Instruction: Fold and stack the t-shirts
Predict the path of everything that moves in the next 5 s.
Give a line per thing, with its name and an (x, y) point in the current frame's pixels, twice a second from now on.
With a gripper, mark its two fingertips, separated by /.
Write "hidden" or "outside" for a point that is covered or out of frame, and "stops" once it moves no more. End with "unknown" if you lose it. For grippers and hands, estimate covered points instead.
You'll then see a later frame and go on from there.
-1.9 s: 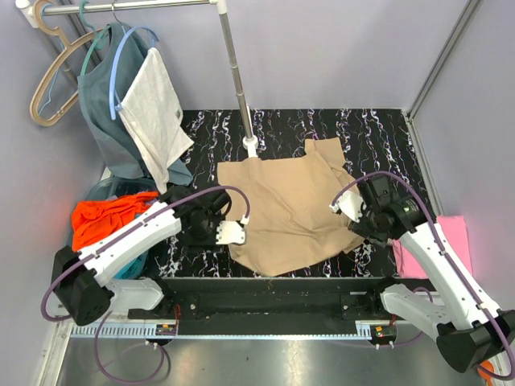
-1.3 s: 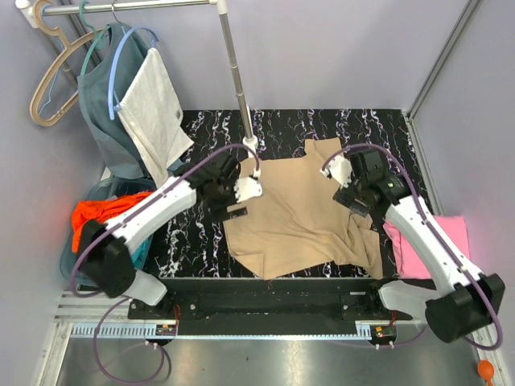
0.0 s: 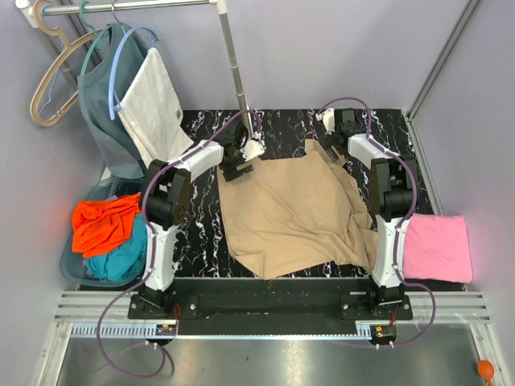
tan t-shirt: (295, 210) (293, 208) (288, 204) (283, 197) (281, 193) stops
robot's left gripper: (221, 156)/(230, 177) (218, 153)/(226, 174) (214, 145)/(221, 166) (209, 133)/(215, 154) (207, 130)/(211, 151) (199, 129)/(205, 150) (205, 124)/(214, 148) (201, 158)/(210, 181) (201, 159)/(210, 182) (199, 164)/(207, 186) (195, 163)/(202, 186)
robot's right gripper: (337, 155)/(356, 140) (338, 152)/(356, 138) (345, 143)/(363, 128) (351, 138)/(367, 122) (358, 133)/(373, 117) (366, 136)/(382, 120) (374, 128)/(397, 114) (356, 161)/(378, 148) (350, 173)/(370, 161) (352, 175)/(371, 161) (365, 171)/(384, 157)

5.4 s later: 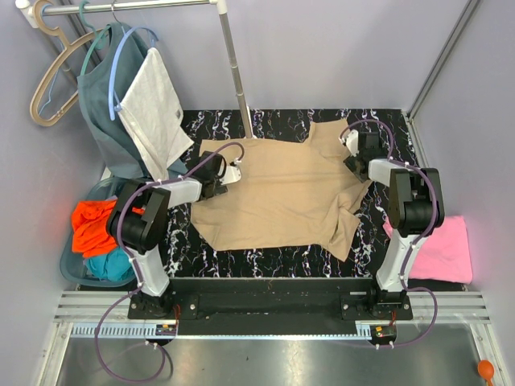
robot's left gripper: (193, 165)/(201, 188) (194, 176)/(201, 199) (196, 154)/(206, 178) (200, 147)/(210, 170) (201, 144)/(210, 166) (201, 140)/(209, 162) (201, 140)/(209, 162) (201, 140)/(209, 162) (201, 134)/(209, 156) (200, 132)/(209, 154) (197, 133)/(208, 156)
robot's right gripper: (368, 174)/(387, 159) (371, 187)/(390, 172) (372, 163)/(393, 149) (360, 148)/(381, 137) (355, 148)/(375, 137) (359, 147)/(379, 135) (346, 136)/(366, 124) (338, 142)/(358, 131) (341, 135)/(360, 123) (343, 131)/(362, 119) (347, 132)/(369, 118)

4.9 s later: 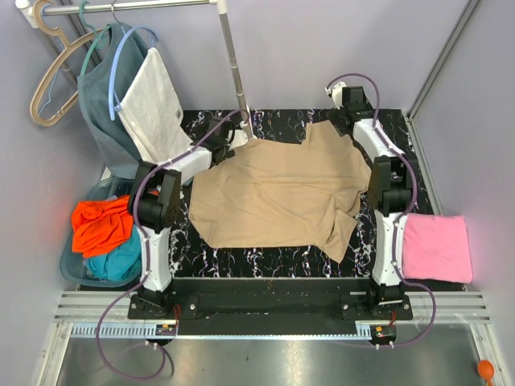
robot's left gripper: (198, 131)/(208, 153) (194, 161)/(206, 186) (191, 185)/(203, 209) (192, 188)/(203, 212) (195, 188)/(204, 212) (200, 190)/(208, 214) (199, 191)/(207, 216) (196, 194)/(203, 219) stops
robot's right gripper: (346, 128)/(366, 115) (357, 194)/(379, 177) (351, 232)/(372, 216) (344, 233)/(363, 217) (343, 234)/(361, 217) (349, 243)/(364, 223) (354, 253)/(365, 230) (360, 269)/(367, 244) (364, 241)/(375, 216) (360, 221)/(375, 199) (361, 217)/(376, 196)

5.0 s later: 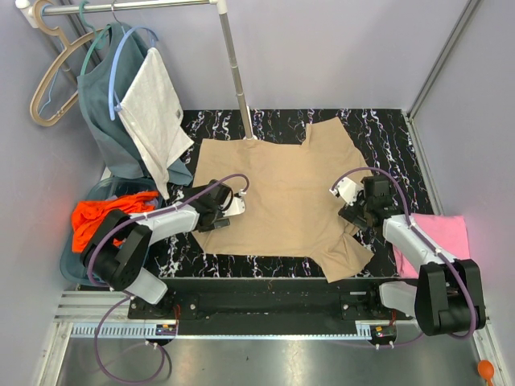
robot's left gripper: (196, 194)/(202, 219) (196, 193)/(202, 218) (196, 193)/(202, 218) (194, 194)/(201, 219) (194, 195)/(200, 220) (193, 196)/(198, 221) (195, 193)/(201, 218) (198, 192)/(204, 217) (200, 190)/(207, 215) (197, 191)/(205, 217) (198, 203)/(205, 229)
robot's right gripper: (361, 218)/(376, 197) (358, 224)/(373, 204) (364, 225)/(378, 204) (377, 229)/(391, 208) (385, 229)/(399, 209) (389, 214)/(405, 192) (368, 233)/(383, 211) (352, 249)/(363, 225) (347, 264)/(353, 239) (335, 276)/(336, 252) (331, 280)/(331, 257)

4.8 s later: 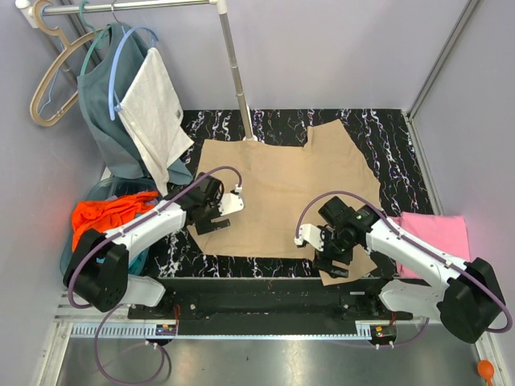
robot's left gripper: (199, 199)/(207, 224) (198, 204)/(204, 229) (196, 202)/(203, 227) (194, 198)/(201, 224) (192, 201)/(199, 227) (193, 203)/(200, 229) (197, 209)/(202, 235) (204, 213)/(210, 238) (205, 215)/(212, 240) (205, 221)/(209, 237) (206, 230)/(206, 230)
robot's right gripper: (332, 277)/(334, 253) (328, 284)/(327, 263) (324, 280)/(324, 267) (322, 279)/(322, 271) (321, 274)/(321, 274) (318, 255)/(318, 255) (321, 256)/(321, 256) (323, 259)/(323, 259) (325, 261)/(325, 261) stops

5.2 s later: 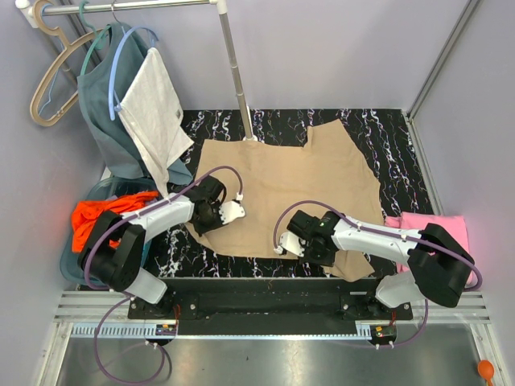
tan t-shirt: (291, 199) (290, 195) (290, 190) (291, 186) stops
robot's left gripper: (206, 231)/(206, 231) (203, 224)/(203, 224) (200, 214)/(200, 214) (198, 207)/(198, 207) (200, 197)/(200, 197) (203, 186)/(204, 188) (197, 176)/(208, 198) (196, 178)/(208, 201) stops
robot's right gripper: (325, 263)/(325, 263) (327, 256)/(327, 256) (331, 234)/(331, 234) (335, 203)/(335, 203) (333, 194)/(333, 194) (333, 193)/(333, 193) (329, 186)/(329, 186) (327, 185)/(327, 176) (339, 203)/(345, 189) (341, 229)/(346, 216) (338, 226)/(342, 215)

